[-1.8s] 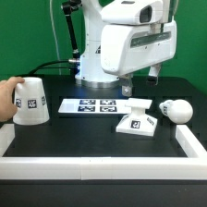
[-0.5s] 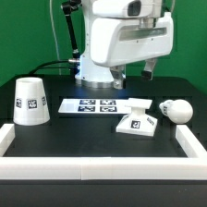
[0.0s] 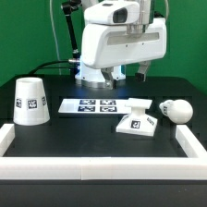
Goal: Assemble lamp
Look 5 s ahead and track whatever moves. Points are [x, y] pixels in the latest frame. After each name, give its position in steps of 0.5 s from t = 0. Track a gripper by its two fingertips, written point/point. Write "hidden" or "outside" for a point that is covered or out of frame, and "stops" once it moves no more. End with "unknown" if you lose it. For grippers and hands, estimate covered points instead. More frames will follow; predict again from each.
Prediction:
white square lamp base: [137, 119] [137, 119] [137, 119] [137, 119] [137, 119] [137, 119] [137, 119] [137, 119] [140, 122] [144, 128] [148, 132]
gripper: [113, 88]/[137, 82] [111, 87]/[141, 84] [113, 87]/[146, 88] [123, 91]/[155, 93] [124, 95]/[156, 96] [124, 101]/[155, 102] [123, 104]/[154, 104] [127, 106]/[151, 106] [127, 107]/[151, 107] [134, 117]/[159, 114] [135, 118]/[160, 115]

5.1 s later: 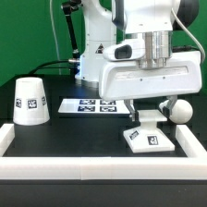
white square lamp base: [149, 133] [160, 141] [165, 144] [166, 145] stops
gripper: [137, 120]/[163, 117] [151, 128]/[178, 125] [153, 130]/[182, 127] [154, 132]/[184, 129] [148, 126]/[185, 123] [145, 102]/[179, 99] [156, 98]/[188, 95] [166, 98]/[194, 94] [167, 100]/[193, 95] [177, 99]/[200, 94] [176, 101]/[198, 96]

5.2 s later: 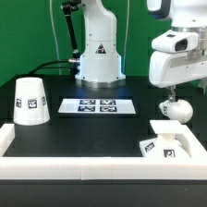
white lamp bulb: [178, 111] [178, 111] [178, 111] [177, 111] [177, 111] [177, 111] [170, 101] [163, 86] [160, 82] [154, 78] [149, 73]
gripper: [176, 101]/[198, 95] [175, 101]/[196, 94] [167, 101]/[190, 95] [166, 107]/[189, 102] [166, 116]/[189, 111] [168, 117]/[187, 112] [159, 106]/[178, 99] [151, 89]/[172, 82] [144, 90]/[166, 84] [139, 80]/[162, 76] [138, 76]/[162, 72]

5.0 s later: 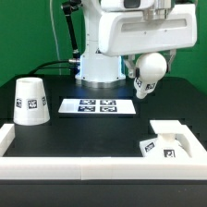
white lamp bulb: [149, 73] [149, 70] [160, 66] [169, 74] [174, 85] [172, 93] [170, 100] stops
gripper: [138, 76]/[162, 72] [139, 64]/[166, 65] [145, 62]/[172, 63] [158, 77]/[185, 79] [162, 81]/[188, 82] [160, 89]/[186, 90] [158, 97]/[184, 97] [157, 97]/[186, 97] [156, 97]/[187, 97] [160, 86]/[191, 87] [157, 91]/[188, 88]

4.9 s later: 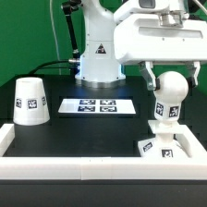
gripper: [158, 89]/[188, 88] [161, 94]/[191, 88] [158, 97]/[188, 90] [160, 96]/[185, 90] [157, 93]/[188, 91] [156, 93]/[189, 93] [157, 92]/[189, 94] [158, 91]/[183, 96] [163, 91]/[183, 97] [164, 91]/[187, 98] [156, 95]/[191, 98]

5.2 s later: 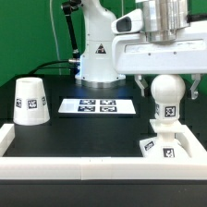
white square lamp base: [166, 144] [166, 144] [166, 144] [166, 144] [166, 144] [165, 144] [165, 144] [165, 142] [165, 143] [167, 146] [168, 149]
gripper: [150, 97]/[187, 98] [148, 100]/[187, 97] [151, 101]/[186, 95] [156, 101]/[179, 94] [162, 103]/[172, 94] [167, 101]/[172, 94] [164, 100]/[177, 94] [156, 99]/[181, 95] [149, 98]/[181, 96] [153, 95]/[184, 98] [161, 95]/[186, 100]

